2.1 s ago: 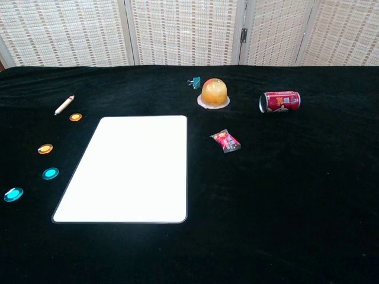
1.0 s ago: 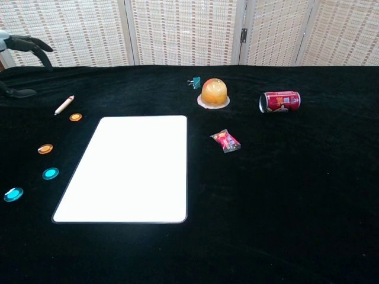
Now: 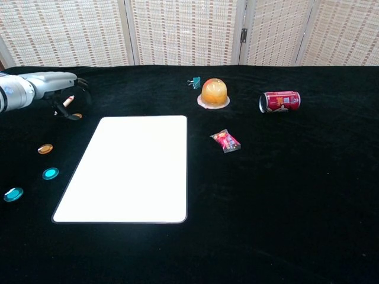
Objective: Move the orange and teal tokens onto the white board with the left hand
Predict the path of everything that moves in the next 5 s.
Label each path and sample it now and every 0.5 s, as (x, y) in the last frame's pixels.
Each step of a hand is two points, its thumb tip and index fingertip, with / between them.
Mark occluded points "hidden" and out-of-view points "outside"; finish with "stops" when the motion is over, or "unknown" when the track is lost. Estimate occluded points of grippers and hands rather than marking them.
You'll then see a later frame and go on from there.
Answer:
orange round token: (76, 117) (76, 117) (76, 118) (76, 116) (87, 114) (109, 124) (123, 147) stops
left robot hand: (79, 118)/(90, 104) (73, 124)/(81, 113) (73, 123)/(80, 113) (74, 121)/(81, 112) (85, 120)/(92, 110) (106, 128)/(117, 116) (106, 144)/(126, 126) (71, 149)/(84, 138) (46, 154)/(57, 141) (45, 155)/(54, 144) (45, 154)/(53, 143)

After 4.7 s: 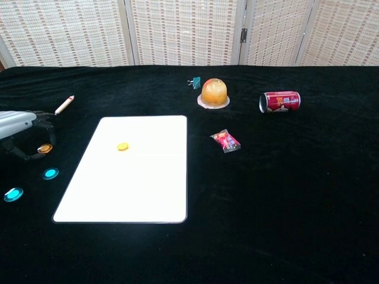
orange round token: (45, 149) (45, 148) (67, 136) (89, 137) (100, 143) (104, 145) stops
left robot hand: (44, 154)/(53, 144) (45, 154)/(53, 143) (67, 143)/(76, 132) (88, 144)/(98, 134) (98, 150)/(107, 141) (101, 151)/(114, 139) (84, 141)/(97, 129) (59, 161)/(73, 148) (45, 177)/(60, 164) (44, 179)/(57, 166) (46, 177)/(57, 166)

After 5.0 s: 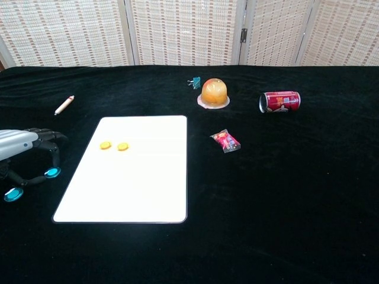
teal round token: (53, 172) (58, 158) (83, 156) (99, 162) (101, 169) stops
teal round token: (14, 195) (14, 195) (14, 195) (14, 195) (14, 195) (14, 195) (14, 195) (14, 195) (14, 194) (14, 194) (39, 171)
left robot hand: (46, 177)/(57, 166) (51, 164)/(62, 152) (76, 162)/(88, 150) (92, 168)/(104, 156) (87, 168)/(107, 150) (55, 171)/(76, 152) (20, 186)/(39, 170) (8, 199)/(27, 183) (7, 203)/(23, 187) (8, 201)/(22, 186) (33, 178)/(46, 165)

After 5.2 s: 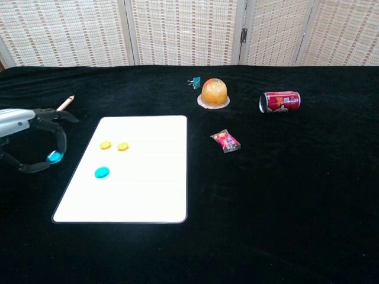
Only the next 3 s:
teal round token: (54, 157) (101, 150) (115, 161) (121, 169) (123, 175) stops
left robot hand: (49, 164)/(62, 151) (95, 157)/(109, 145) (109, 167)/(122, 156) (114, 174)/(128, 163) (115, 176)/(133, 162) (72, 129)/(90, 109) outside

